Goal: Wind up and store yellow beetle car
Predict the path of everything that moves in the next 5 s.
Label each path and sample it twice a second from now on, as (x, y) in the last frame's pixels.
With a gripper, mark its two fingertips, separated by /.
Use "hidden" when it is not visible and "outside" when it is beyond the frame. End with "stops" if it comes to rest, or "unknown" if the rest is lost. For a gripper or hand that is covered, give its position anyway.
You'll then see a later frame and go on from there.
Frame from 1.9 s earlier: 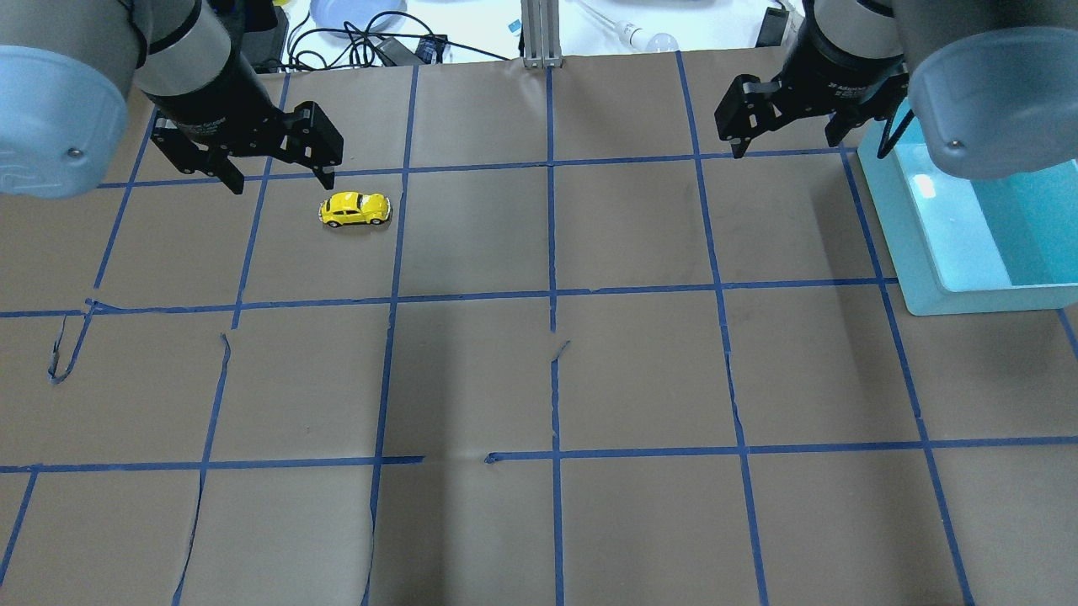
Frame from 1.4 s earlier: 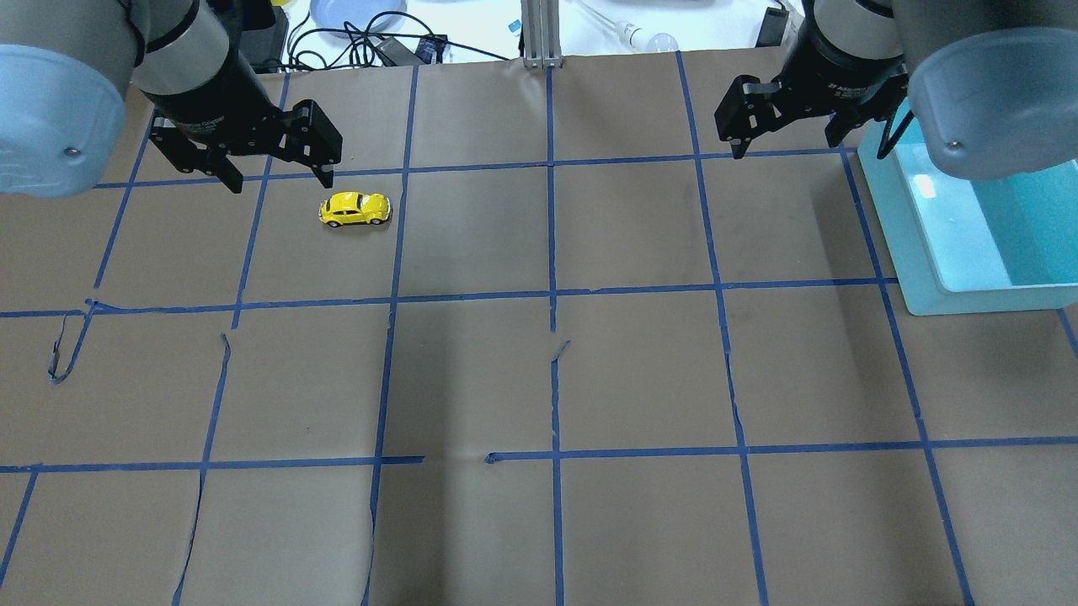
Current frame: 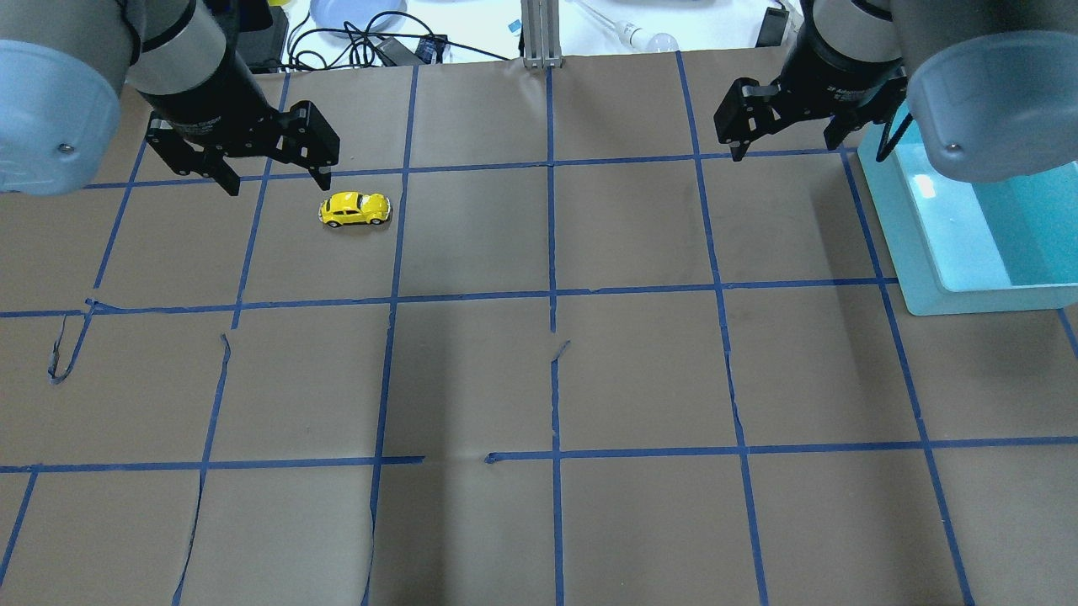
robot's left gripper: (242, 189)/(324, 182) (241, 191)/(324, 183) (243, 192)/(325, 185) (243, 194)/(325, 187) (240, 197)/(322, 189) (197, 198)/(273, 173) (237, 217)/(286, 169) (289, 237)/(314, 184) (312, 224)/(328, 173) (336, 224)/(346, 176) (350, 231)/(359, 184)

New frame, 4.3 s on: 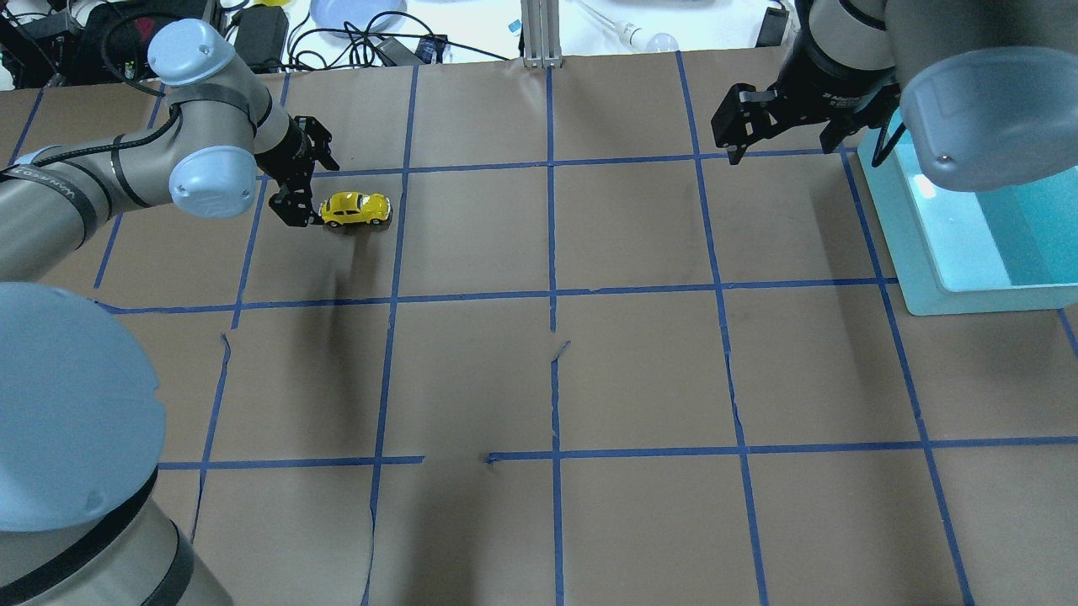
yellow beetle toy car: (355, 209) (355, 209) (355, 209) (357, 203) (372, 203) (395, 207) (417, 211) (417, 212) (399, 213) (369, 215) (338, 218)
robot's left gripper: (326, 221)/(338, 172) (348, 230)/(358, 183) (352, 225)/(359, 186) (355, 213)/(359, 190) (402, 204)/(404, 181) (430, 216)/(432, 193) (427, 223)/(430, 201) (416, 224)/(419, 201) (390, 225)/(395, 202) (359, 226)/(364, 203) (335, 227)/(340, 205)

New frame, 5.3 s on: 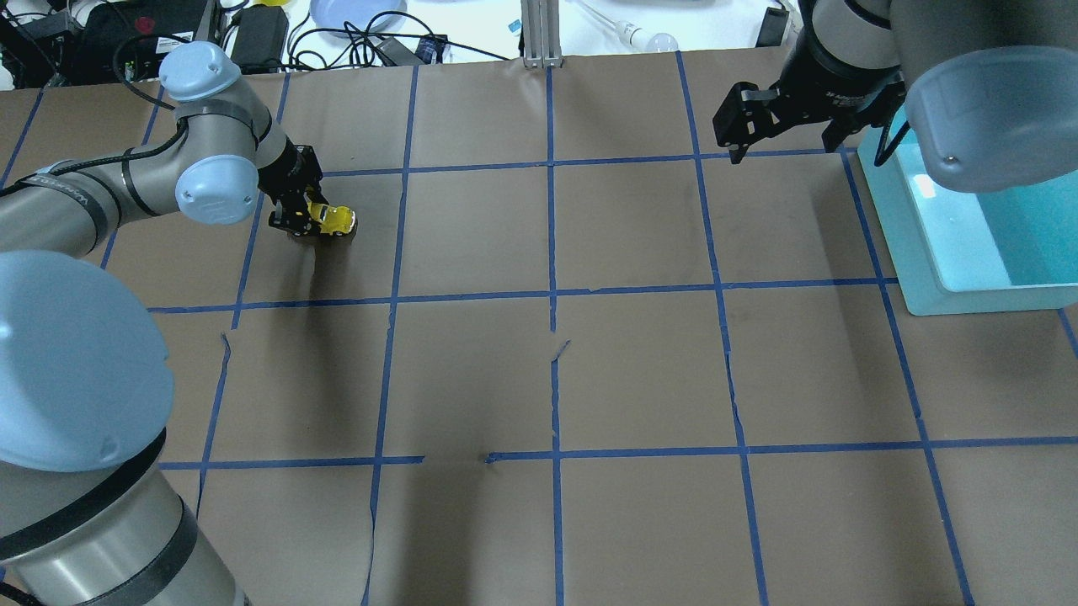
yellow beetle toy car: (322, 219) (299, 221) (304, 223) (360, 226) (487, 230) (606, 233) (672, 234) (689, 234) stops
robot's left gripper: (320, 231)/(326, 209) (294, 235)/(302, 213) (286, 233)/(295, 206) (281, 220)/(295, 176) (274, 194)/(302, 148) (213, 164)/(268, 120) (170, 140)/(245, 107) (163, 136)/(245, 112) (204, 163)/(288, 154) (223, 190)/(305, 184) (223, 195)/(305, 189)
robot's right gripper: (736, 155)/(822, 145) (736, 155)/(822, 145) (736, 155)/(822, 145) (736, 155)/(821, 145) (736, 155)/(822, 145) (736, 155)/(822, 145) (736, 156)/(821, 146) (732, 157)/(813, 143) (722, 158)/(799, 148) (712, 166)/(788, 172) (704, 151)/(763, 186)

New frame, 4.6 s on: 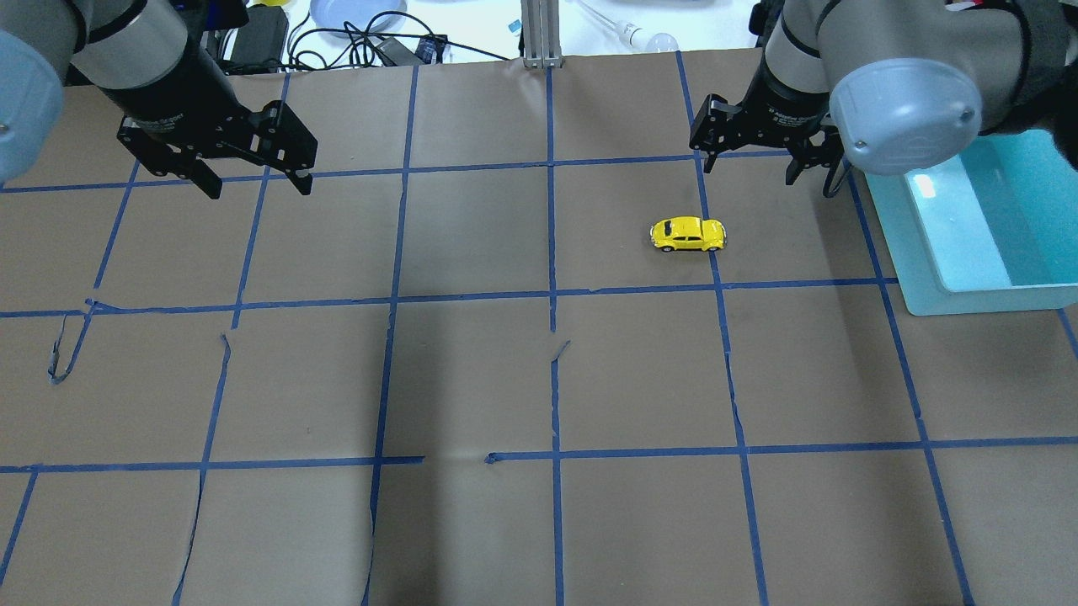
yellow beetle toy car: (689, 234) (689, 234) (689, 234) (689, 234) (689, 234) (689, 234) (687, 232) (683, 226) (725, 204) (842, 171) (948, 169)
robot's right gripper: (711, 166)/(785, 177) (702, 148)/(757, 187) (690, 177)/(719, 213) (675, 210)/(695, 240) (671, 205)/(698, 248) (675, 211)/(700, 251) (677, 215)/(693, 242) (675, 211)/(692, 234) (707, 191)/(732, 211) (824, 156)/(860, 168) (941, 158)/(980, 160)

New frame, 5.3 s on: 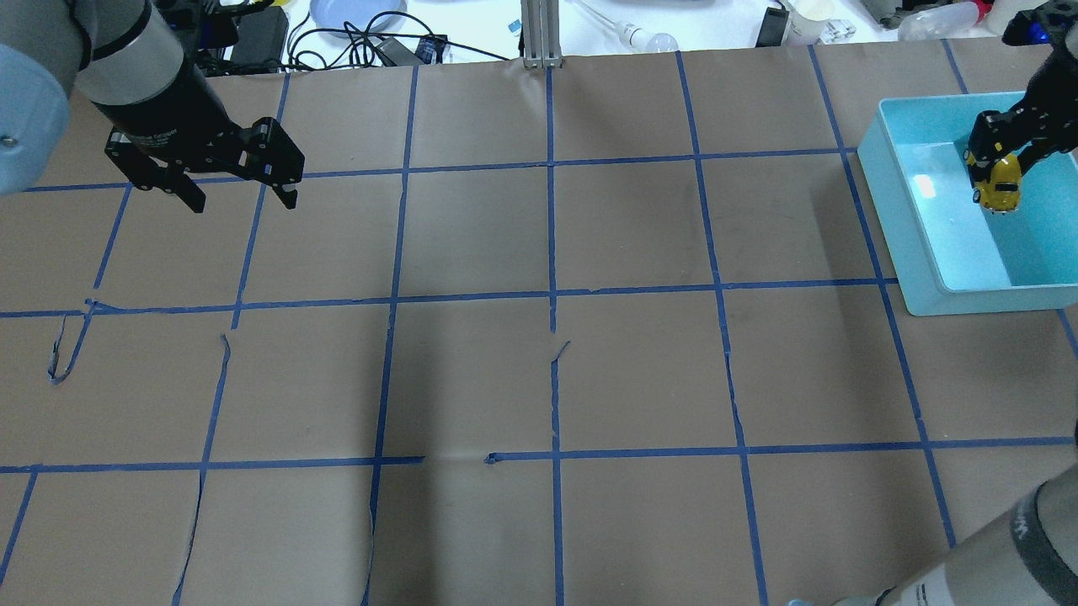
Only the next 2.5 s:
yellow beetle toy car: (995, 180) (993, 202) (984, 211) (970, 212) stops
robot's right gripper: (977, 173)/(1014, 171) (986, 199)/(1019, 194) (963, 212)/(993, 208) (941, 197)/(993, 192) (919, 137)/(986, 128) (800, 123)/(880, 118)

